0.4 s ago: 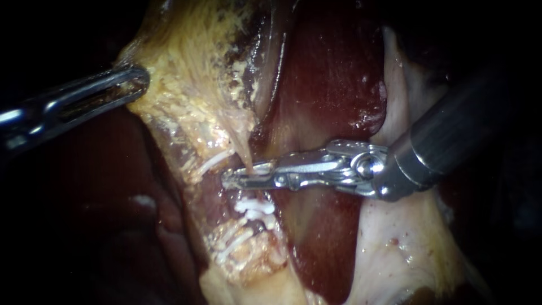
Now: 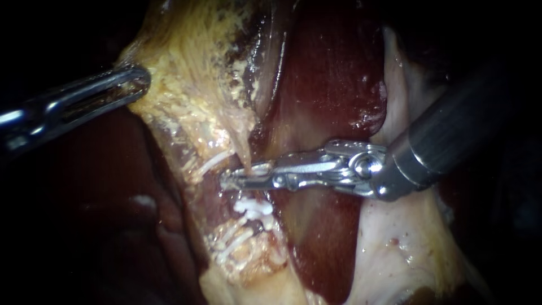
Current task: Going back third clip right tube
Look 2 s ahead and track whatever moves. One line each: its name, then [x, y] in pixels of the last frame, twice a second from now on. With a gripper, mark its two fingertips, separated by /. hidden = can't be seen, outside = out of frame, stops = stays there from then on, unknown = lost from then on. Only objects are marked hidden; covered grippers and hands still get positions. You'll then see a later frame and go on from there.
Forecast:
white surgical clip: [246, 177] [246, 175] [255, 173] [264, 171] [269, 170]
yellowish gallbladder: [203, 75] [203, 75] [218, 75] [232, 76] [240, 76]
left gripper: [149, 76]/[147, 86] [149, 76]/[147, 86] [179, 79]/[176, 88] [209, 81]/[206, 89] [227, 82]/[224, 91]
right gripper: [222, 175]/[223, 185] [227, 176]/[235, 204] [263, 162]/[270, 201] [299, 147]/[304, 198] [320, 138]/[325, 196]

